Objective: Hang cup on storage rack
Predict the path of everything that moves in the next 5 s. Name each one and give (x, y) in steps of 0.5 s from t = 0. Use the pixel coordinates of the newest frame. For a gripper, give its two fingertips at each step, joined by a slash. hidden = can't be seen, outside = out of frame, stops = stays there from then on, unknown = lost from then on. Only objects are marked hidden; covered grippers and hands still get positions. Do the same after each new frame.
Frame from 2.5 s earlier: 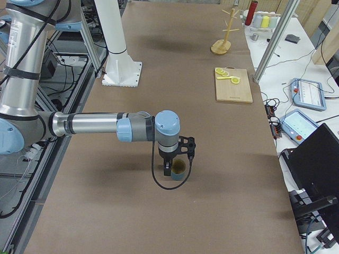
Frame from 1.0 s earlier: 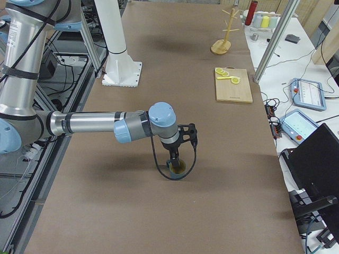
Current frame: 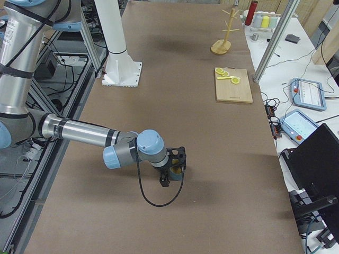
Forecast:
blue cup with yellow interior: (177, 169) (177, 169) (177, 169) (177, 169) (177, 169) (177, 169) (180, 164) (186, 155) (193, 133) (197, 107) (197, 87)
robot's right gripper: (168, 164)/(169, 182) (179, 163)/(179, 180) (180, 163)/(180, 179) (179, 165)/(180, 180) (179, 168)/(180, 178) (178, 172)/(179, 176) (178, 174)/(178, 175) (183, 165)/(183, 166) (193, 133)/(192, 134) (200, 107)/(199, 108) (197, 84)/(196, 85)

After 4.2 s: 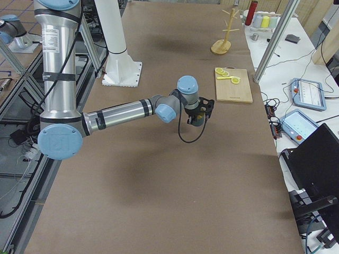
blue cup with yellow interior: (198, 117) (197, 97) (196, 78) (195, 71) (193, 64) (191, 63) stops
robot's left gripper: outside outside outside outside outside outside outside outside outside outside (206, 4)/(200, 8)
robot's right gripper: (196, 120)/(195, 120) (200, 94)/(200, 95) (193, 77)/(192, 77) (192, 64)/(192, 64) (189, 60)/(189, 60) (186, 60)/(186, 60) (185, 62)/(184, 62) (185, 63)/(184, 63) (194, 58)/(186, 61) (201, 69)/(191, 75) (207, 88)/(201, 96)

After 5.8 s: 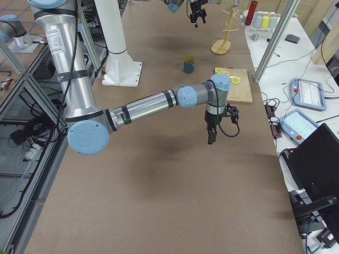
robot's left gripper: (204, 24)/(197, 28) (205, 38)/(197, 42) (203, 46)/(195, 51) (196, 52)/(189, 57) (193, 55)/(187, 59) (193, 58)/(187, 62) (193, 59)/(188, 62) (193, 60)/(189, 62) (193, 60)/(190, 62) (195, 61)/(192, 63) (198, 60)/(195, 62)
robot's right gripper: (209, 129)/(210, 142) (198, 154)/(200, 171) (195, 157)/(197, 175) stops

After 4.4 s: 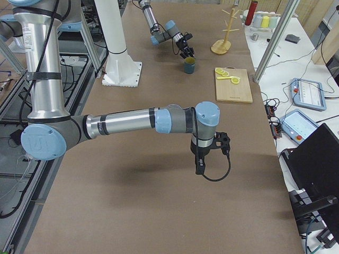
blue cup with yellow interior: (190, 65) (190, 65) (191, 64) (192, 63) (193, 63) (194, 61) (196, 57) (205, 47) (216, 37) (227, 29) (237, 21)
robot's left gripper: (195, 61)/(192, 63) (198, 60)/(195, 62) (198, 61)/(196, 63) (198, 63)/(196, 65) (197, 64)/(197, 64) (197, 63)/(197, 63) (196, 63)/(196, 63) (201, 57)/(201, 56) (213, 44)/(213, 44) (225, 37)/(226, 37) (234, 31)/(234, 31)

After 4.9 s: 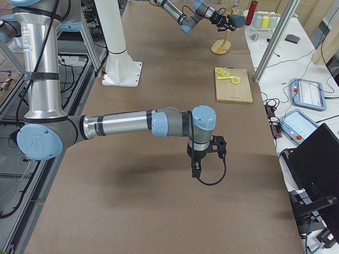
robot's left gripper: (233, 32)/(233, 31) (236, 29)/(236, 29) (236, 29)/(236, 29) (234, 30)/(234, 29) (231, 30)/(232, 29) (230, 30)/(231, 30) (230, 31)/(230, 30) (228, 33)/(232, 27) (225, 34)/(232, 24) (222, 29)/(229, 19) (213, 26)/(220, 16)

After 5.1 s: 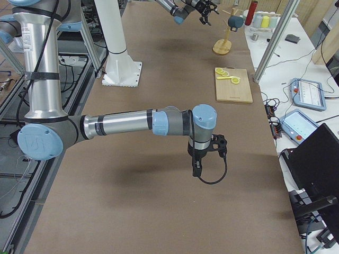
robot's left gripper: (211, 26)/(218, 16) (201, 27)/(203, 21) (199, 22)/(199, 20) (201, 15)/(199, 16) (202, 9)/(199, 13) (197, 5)/(194, 11) (191, 1)/(188, 6) outside/(186, 0) outside stops
robot's right gripper: (194, 157)/(195, 175) (193, 157)/(195, 175) (193, 157)/(195, 175) (192, 158)/(194, 176) (191, 158)/(192, 177) (189, 159)/(190, 177) (188, 160)/(189, 178) (187, 161)/(188, 179) (184, 163)/(184, 181) (182, 164)/(182, 183) (181, 165)/(181, 183)

